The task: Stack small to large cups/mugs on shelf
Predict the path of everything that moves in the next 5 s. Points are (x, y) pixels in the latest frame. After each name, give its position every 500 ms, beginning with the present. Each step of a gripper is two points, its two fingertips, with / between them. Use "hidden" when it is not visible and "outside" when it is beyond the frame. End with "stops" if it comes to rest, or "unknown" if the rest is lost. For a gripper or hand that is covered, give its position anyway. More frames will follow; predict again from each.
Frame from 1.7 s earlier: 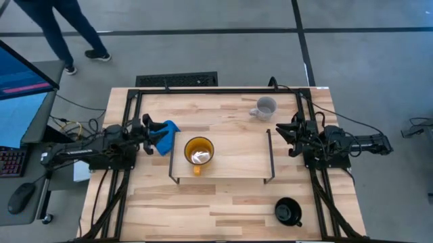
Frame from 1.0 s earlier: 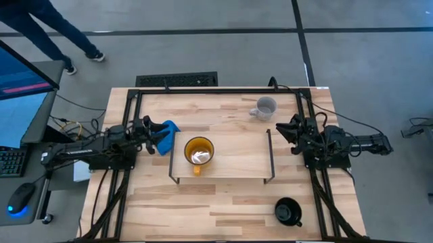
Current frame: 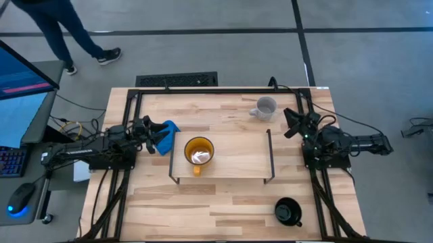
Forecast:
robot's right gripper: (284, 110)/(286, 108) (286, 108)/(288, 107) (281, 99)/(283, 98) (262, 91)/(262, 91) (252, 88)/(252, 88) (250, 82)/(251, 82) (246, 87)/(247, 87) (246, 108)/(246, 109) (247, 107)/(247, 107) (247, 106)/(249, 108) (242, 101)/(245, 103)

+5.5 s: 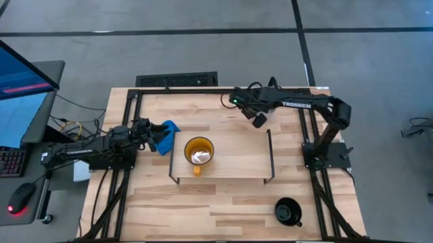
robot's right gripper: (240, 108)/(243, 111) (252, 108)/(255, 111) (253, 105)/(255, 108) (251, 109)/(254, 112) (257, 112)/(260, 115) (252, 109)/(255, 112) (252, 107)/(255, 110) (252, 111)/(255, 113) (257, 112)/(260, 114) (260, 114)/(264, 115) (259, 115)/(262, 117)

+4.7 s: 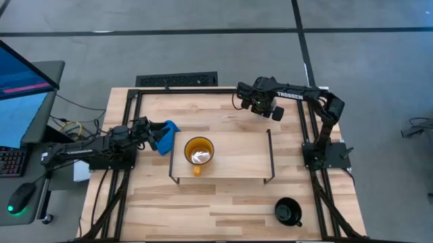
robot's right gripper: (259, 114)/(263, 116) (259, 115)/(262, 117) (257, 116)/(263, 118) (252, 112)/(260, 115) (251, 111)/(258, 115) (252, 110)/(259, 114) (255, 112)/(262, 116) (251, 112)/(257, 117) (252, 113)/(259, 116) stops

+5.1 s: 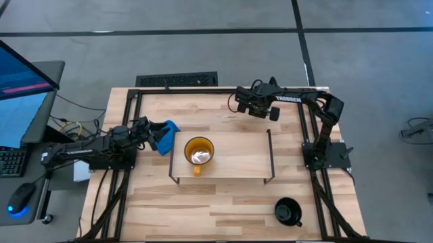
robot's right gripper: (255, 115)/(258, 115) (254, 115)/(258, 116) (254, 115)/(257, 116) (254, 115)/(257, 116) (255, 115)/(257, 115) (255, 115)/(257, 115) (255, 115)/(257, 115) (255, 115)/(257, 115) (255, 115)/(257, 115) (255, 111)/(257, 111) (255, 106)/(257, 106)

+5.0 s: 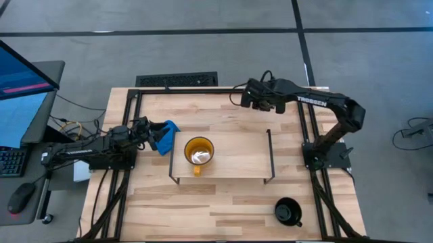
light gray mug: hidden hidden hidden (243, 124) (237, 139) (232, 145) (231, 147) stops
robot's right gripper: (255, 106)/(257, 106) (250, 101)/(252, 102) (246, 116)/(248, 116) (246, 142)/(248, 142) (240, 158)/(242, 158) (233, 160)/(236, 160) (232, 165)/(234, 164) stops

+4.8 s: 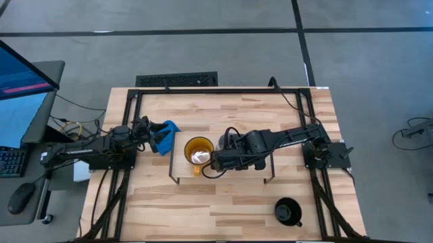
robot's right gripper: (229, 165)/(232, 165) (229, 164)/(232, 164) (229, 165)/(233, 165) (229, 166)/(233, 166) (226, 166)/(235, 166) (221, 167)/(231, 167) (222, 167)/(232, 166) (222, 167)/(231, 167) (227, 156)/(236, 156) (238, 156)/(245, 151) (255, 190)/(258, 180)

